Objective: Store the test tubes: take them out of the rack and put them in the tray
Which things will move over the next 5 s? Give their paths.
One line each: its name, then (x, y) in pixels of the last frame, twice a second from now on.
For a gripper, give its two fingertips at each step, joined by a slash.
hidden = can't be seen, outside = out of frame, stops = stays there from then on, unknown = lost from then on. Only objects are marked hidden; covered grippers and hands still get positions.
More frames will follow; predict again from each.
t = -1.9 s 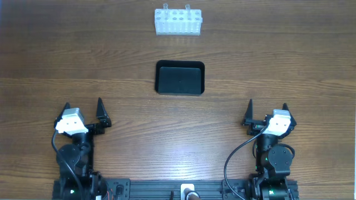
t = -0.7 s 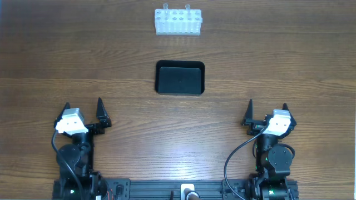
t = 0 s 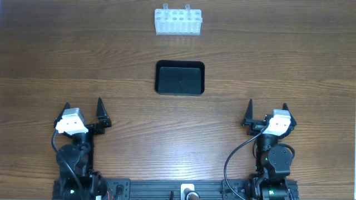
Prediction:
left gripper: (67, 103)/(100, 98) (67, 103)/(100, 98) (56, 85)/(92, 80) (74, 39)/(108, 40) (113, 13)/(141, 15) (133, 9)/(157, 11) (147, 10)/(168, 11) (159, 10)/(176, 11) (160, 10)/(174, 11) (162, 11)/(172, 11) (165, 11)/(169, 11)

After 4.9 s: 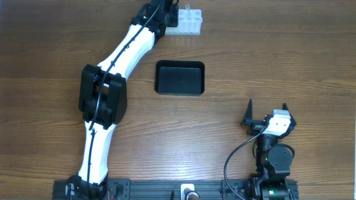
clear test tube: hidden hidden hidden hidden hidden hidden hidden (159, 55) (162, 72) (163, 76) (163, 77)
left gripper: (165, 11)/(169, 11) (165, 11)/(169, 11) (165, 11)/(169, 11) (165, 9)/(169, 9) (164, 7)/(168, 7) (162, 2)/(166, 2) (157, 20)/(161, 20) (156, 44)/(160, 44) (159, 60)/(163, 60) (160, 65)/(164, 65) (161, 66)/(165, 66)

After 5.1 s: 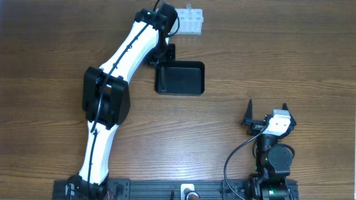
left gripper: (161, 67)/(165, 67) (161, 67)/(165, 67) (161, 67)/(166, 67) (160, 67)/(166, 67) (160, 65)/(167, 65) (160, 58)/(168, 58) (160, 51)/(169, 51) (159, 34)/(169, 34) (162, 8)/(172, 8) stops

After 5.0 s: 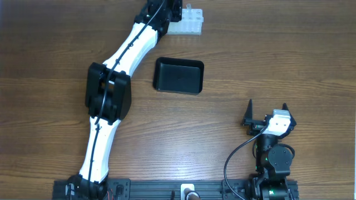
clear test tube: hidden hidden hidden hidden hidden hidden (161, 33) (163, 50) (164, 68) (165, 74) (165, 75)
left gripper: (164, 7)/(172, 7) (166, 8)/(170, 8) (166, 8)/(170, 8) (166, 7)/(170, 7) (167, 7)/(171, 7) outside (157, 22)/(162, 22) (159, 38)/(164, 38) (162, 56)/(166, 56) (163, 63)/(167, 63) (163, 65)/(167, 65)

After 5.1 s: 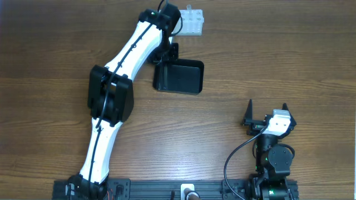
left gripper: (164, 65)/(167, 65) (165, 66)/(169, 66) (164, 66)/(170, 66) (164, 66)/(172, 66) (150, 48)/(166, 49) (122, 32)/(148, 34) (88, 37)/(122, 39) (67, 61)/(100, 60) (56, 86)/(85, 82) (64, 95)/(93, 90) (69, 99)/(99, 95)

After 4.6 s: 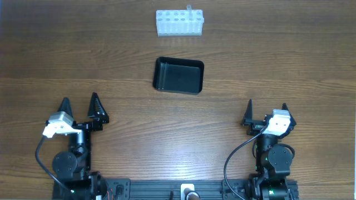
left gripper: (66, 97)/(95, 92) (69, 99)/(100, 96) (72, 101)/(104, 98) stops
right gripper: (251, 99)/(285, 103) (251, 99)/(285, 103) (251, 99)/(285, 103) (251, 99)/(285, 103) (251, 99)/(285, 103) (253, 101)/(289, 105) (259, 100)/(301, 103) (258, 62)/(304, 65) (234, 24)/(276, 23) (198, 12)/(231, 8) (182, 6)/(211, 3)

